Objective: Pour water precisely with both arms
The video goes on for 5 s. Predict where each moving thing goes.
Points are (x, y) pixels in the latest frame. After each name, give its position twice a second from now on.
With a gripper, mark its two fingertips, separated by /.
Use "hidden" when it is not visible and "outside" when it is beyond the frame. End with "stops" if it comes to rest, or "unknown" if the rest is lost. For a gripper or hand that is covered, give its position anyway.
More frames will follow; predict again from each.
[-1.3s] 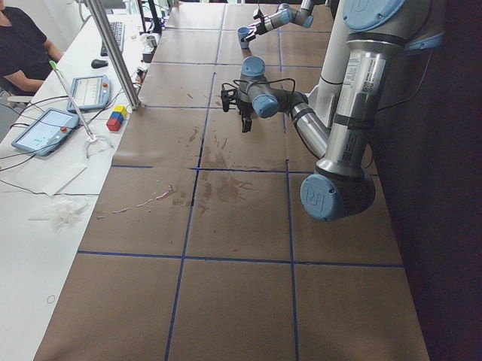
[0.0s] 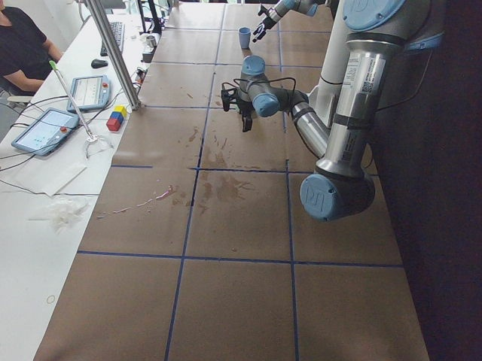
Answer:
light green bowl: hidden hidden hidden (244, 105) (244, 105) (244, 103) (243, 101) (242, 109) (239, 122) (236, 138) (231, 160)
robot's left gripper: (245, 131)/(242, 115) (250, 132)/(247, 116) (251, 121)/(249, 106) (250, 114)/(247, 100) (249, 116)/(246, 105) (251, 116)/(249, 110) (249, 111)/(249, 110) (247, 113)/(246, 113) (243, 128)/(243, 127) (238, 147)/(238, 146) (229, 171)/(229, 171)
robot's right gripper: (254, 41)/(254, 34) (262, 40)/(262, 33) (265, 34)/(263, 28) (265, 26)/(262, 20) (262, 20)/(259, 13) stops

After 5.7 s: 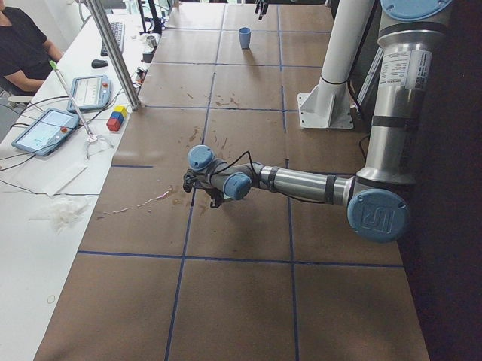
light green bowl: (224, 191) hidden hidden (234, 204) (234, 204) (234, 204) (234, 204) (234, 204) hidden hidden hidden
robot's left gripper: (223, 201)/(223, 200) (229, 210)/(229, 210) (231, 213)/(231, 212) (230, 218)/(232, 210) (228, 217)/(232, 201) (220, 209)/(226, 186) (217, 221)/(226, 198) (225, 237)/(231, 212) (233, 248)/(238, 221) (239, 255)/(243, 228) (241, 251)/(244, 225)
robot's right gripper: (260, 19)/(257, 13) (261, 19)/(257, 13) (261, 19)/(257, 13) (261, 19)/(257, 13) (261, 20)/(257, 14) (261, 19)/(258, 14) (260, 15)/(256, 10) (259, 12)/(256, 7) (258, 7)/(254, 2) outside outside

